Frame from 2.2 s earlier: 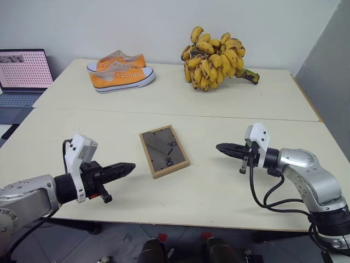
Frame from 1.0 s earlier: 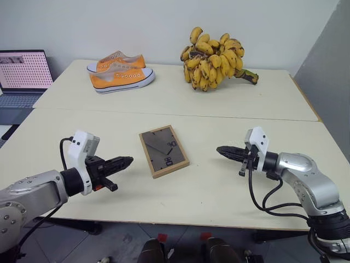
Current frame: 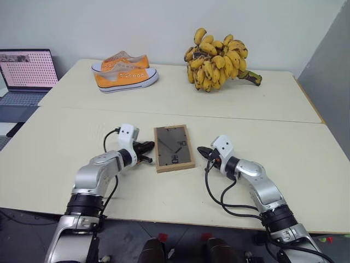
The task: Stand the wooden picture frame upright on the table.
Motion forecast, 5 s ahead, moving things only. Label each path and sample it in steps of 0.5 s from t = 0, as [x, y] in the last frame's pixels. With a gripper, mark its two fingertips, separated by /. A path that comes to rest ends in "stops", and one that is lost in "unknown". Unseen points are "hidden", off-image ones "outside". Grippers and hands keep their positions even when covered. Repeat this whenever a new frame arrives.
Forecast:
wooden picture frame: [174, 148] [185, 148] [186, 148] [185, 148] [185, 148] [184, 147] [180, 145] [182, 142] [180, 116] [184, 98] [194, 95]
left gripper: [154, 145]/[153, 143] [167, 147]/[165, 146] [159, 150]/[156, 151] [161, 151]/[156, 153] [170, 153]/[165, 156] [174, 152]/[169, 155] [175, 152]/[171, 155] [176, 148]/[172, 151] [173, 127]/[170, 130] [176, 113]/[173, 117] [183, 112]/[180, 116]
right gripper: [197, 148]/[199, 147] [210, 148]/[212, 147] [226, 148]/[228, 147] [229, 152]/[231, 150] [223, 151]/[225, 150] [206, 152]/[207, 150] [198, 149]/[199, 148] [199, 147]/[200, 146] [221, 135]/[224, 133] [217, 106]/[224, 102] [193, 81]/[203, 76]

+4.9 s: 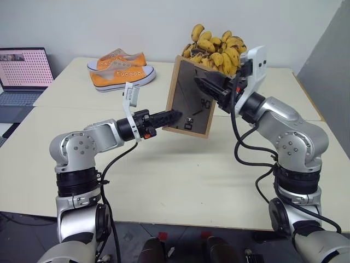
wooden picture frame: [192, 96] [192, 94] [190, 93] [188, 90] [187, 105] [188, 123] [190, 121] [194, 118] [197, 117] [197, 118] [193, 117]
left gripper: [182, 113]/[179, 117] [182, 111]/[179, 115] [181, 108]/[178, 112] [179, 106]/[176, 110] [176, 118]/[173, 122] [176, 134]/[172, 137] [178, 131]/[174, 134] [182, 128]/[178, 131] [184, 126]/[181, 129] [184, 127]/[180, 130] [176, 128]/[171, 129]
right gripper: [194, 78]/[205, 73] [192, 79]/[202, 75] [197, 80]/[207, 75] [220, 91]/[235, 81] [232, 102]/[244, 88] [224, 109]/[230, 94] [220, 108]/[224, 92] [218, 118]/[220, 104] [211, 117]/[211, 102] [208, 110]/[208, 103] [202, 107]/[201, 102]

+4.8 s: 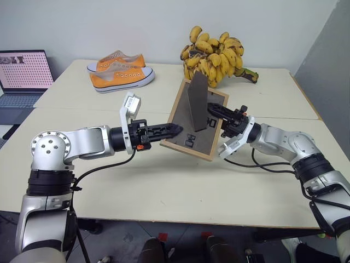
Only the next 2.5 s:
wooden picture frame: [195, 119] [189, 114] [183, 110] [180, 121] [179, 129] [179, 129]
left gripper: [183, 129]/[179, 132] [164, 127]/[159, 126] [148, 131]/[141, 125] [141, 143]/[132, 136] [131, 161]/[121, 151] [121, 163]/[110, 151]
right gripper: [207, 110]/[207, 105] [194, 104]/[193, 98] [183, 113]/[185, 108] [177, 137]/[184, 134] [175, 145]/[184, 141] [174, 150]/[186, 142]

